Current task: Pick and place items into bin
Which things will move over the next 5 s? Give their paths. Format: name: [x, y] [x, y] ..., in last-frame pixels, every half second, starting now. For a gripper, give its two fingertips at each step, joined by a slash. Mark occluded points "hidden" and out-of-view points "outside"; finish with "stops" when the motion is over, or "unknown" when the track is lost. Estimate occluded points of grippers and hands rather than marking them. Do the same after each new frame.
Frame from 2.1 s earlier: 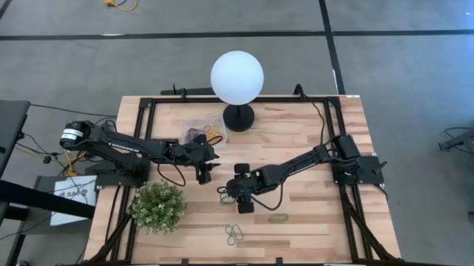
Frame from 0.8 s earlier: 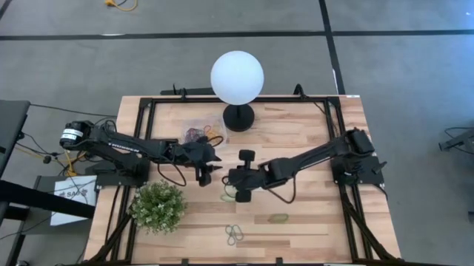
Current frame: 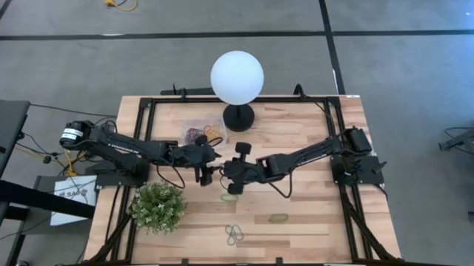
robot's left gripper: [221, 156]/[223, 166] [220, 152]/[222, 159] [215, 147]/[215, 147] [196, 129]/[196, 129] [194, 130]/[194, 130] [191, 128]/[196, 132] [194, 127]/[200, 132] [195, 129]/[201, 134] [195, 129]/[201, 134] [195, 130]/[201, 135] [212, 140]/[216, 146]
robot's right gripper: [225, 163]/[225, 163] [219, 161]/[219, 161] [233, 163]/[235, 157] [245, 179]/[247, 171] [236, 179]/[239, 172] [234, 178]/[236, 171] [231, 177]/[234, 169] [227, 176]/[229, 169] stops

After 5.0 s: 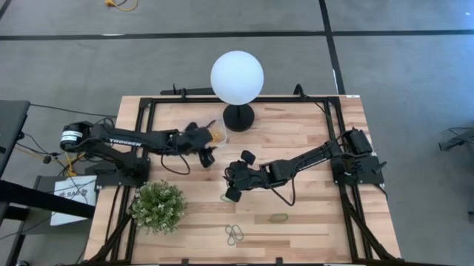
teal rubber band: [234, 234] [234, 234] [234, 234] [234, 234] [234, 234] [234, 234] [233, 233] [226, 212] [218, 191] [213, 174] [213, 172]
robot's left gripper: [212, 140]/[216, 146] [223, 167]/[223, 175] [214, 171]/[216, 178] [213, 166]/[215, 174] [213, 167]/[215, 174] [212, 167]/[215, 175] [212, 167]/[215, 175] [213, 166]/[215, 174] [215, 164]/[217, 171] [214, 161]/[217, 169] [213, 163]/[213, 164]
robot's right gripper: [223, 176]/[226, 169] [222, 175]/[225, 168] [234, 188]/[235, 183] [243, 224]/[242, 216] [236, 234]/[234, 223] [231, 233]/[230, 223] [229, 228]/[229, 227] [231, 176]/[231, 176] [222, 169]/[222, 169] [215, 169]/[215, 169] [219, 170]/[220, 169]

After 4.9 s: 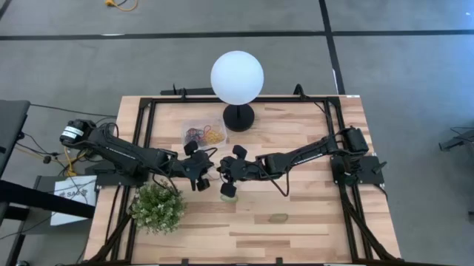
teal rubber band: [213, 174] [213, 165] hidden hidden [192, 145] hidden hidden hidden hidden hidden [195, 139]
robot's left gripper: [213, 163]/[214, 164] [211, 158]/[211, 158] [200, 131]/[200, 131] [192, 118]/[192, 118] [193, 126]/[193, 126] [192, 126]/[197, 130] [206, 126]/[210, 131] [207, 129]/[211, 134] [199, 122]/[204, 127] [202, 137]/[206, 142] [227, 168]/[228, 174]
robot's right gripper: [217, 170]/[217, 169] [228, 176]/[230, 169] [243, 190]/[246, 179] [243, 198]/[245, 187] [240, 198]/[242, 187] [225, 199]/[228, 188] [233, 196]/[236, 186] [232, 197]/[233, 193] [225, 166]/[225, 166] [226, 190]/[226, 189] [266, 207]/[266, 206]

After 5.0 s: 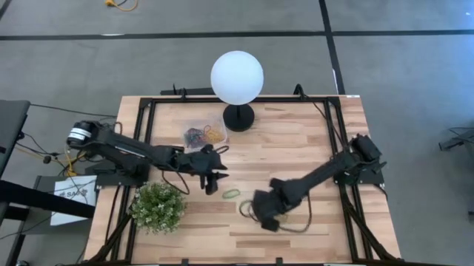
green rubber band: [278, 218] hidden hidden hidden hidden hidden hidden hidden [211, 134] stops
robot's left gripper: [227, 168]/[228, 174] [229, 170]/[230, 175] [229, 170]/[230, 175] [229, 170]/[230, 175] [228, 169]/[229, 175] [228, 169]/[229, 174] [205, 136]/[207, 139] [189, 126]/[191, 129] [193, 131]/[195, 133] [195, 132]/[196, 134] [199, 141]/[200, 144]
robot's right gripper: [266, 207]/[266, 206] [281, 220]/[282, 214] [276, 219]/[277, 211] [278, 217]/[279, 209] [278, 217]/[279, 210] [274, 210]/[274, 210] [236, 168]/[236, 168] [215, 129]/[215, 129] [213, 128]/[213, 127] [215, 129]/[217, 126] [221, 146]/[223, 142]

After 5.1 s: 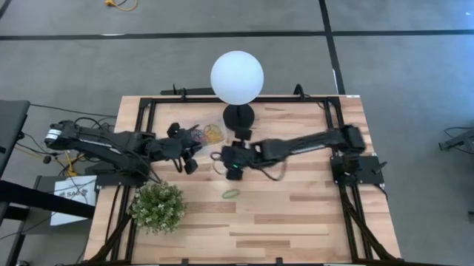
green rubber band: [231, 194] [231, 194] [231, 194] [231, 194] [231, 194] [231, 193] [231, 192] [228, 186] hidden hidden [215, 135]
robot's left gripper: [201, 144]/[202, 146] [230, 184]/[230, 187] [236, 186]/[235, 193] [232, 184]/[232, 191] [232, 186]/[232, 193] [232, 189]/[232, 196] [232, 189]/[232, 193] [228, 182]/[228, 183] [208, 131]/[208, 131] [212, 128]/[212, 128] [216, 133]/[216, 133]
robot's right gripper: [226, 152]/[227, 147] [266, 177]/[266, 172] [275, 196]/[275, 191] [268, 197]/[268, 192] [266, 191]/[266, 186] [266, 191]/[266, 186] [267, 191]/[266, 186] [267, 191]/[266, 186] [267, 191]/[267, 186] [267, 189]/[266, 185] [265, 185]/[265, 180]

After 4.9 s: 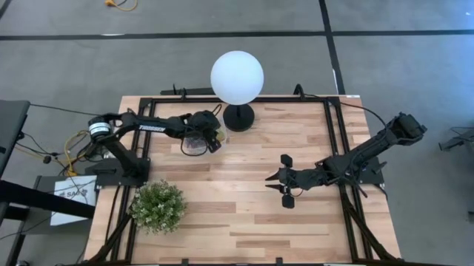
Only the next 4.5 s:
robot's left gripper: [217, 133]/[217, 133] [214, 127]/[216, 131] [211, 131]/[214, 135] [190, 125]/[192, 130] [176, 137]/[177, 142] [180, 140]/[181, 145] [178, 137]/[180, 142] [182, 139]/[183, 143] stops
robot's right gripper: [265, 185]/[265, 181] [266, 185]/[266, 180] [264, 179]/[265, 174] [271, 170]/[271, 165] [288, 161]/[288, 157] [293, 162]/[293, 158] [297, 162]/[297, 157] stops

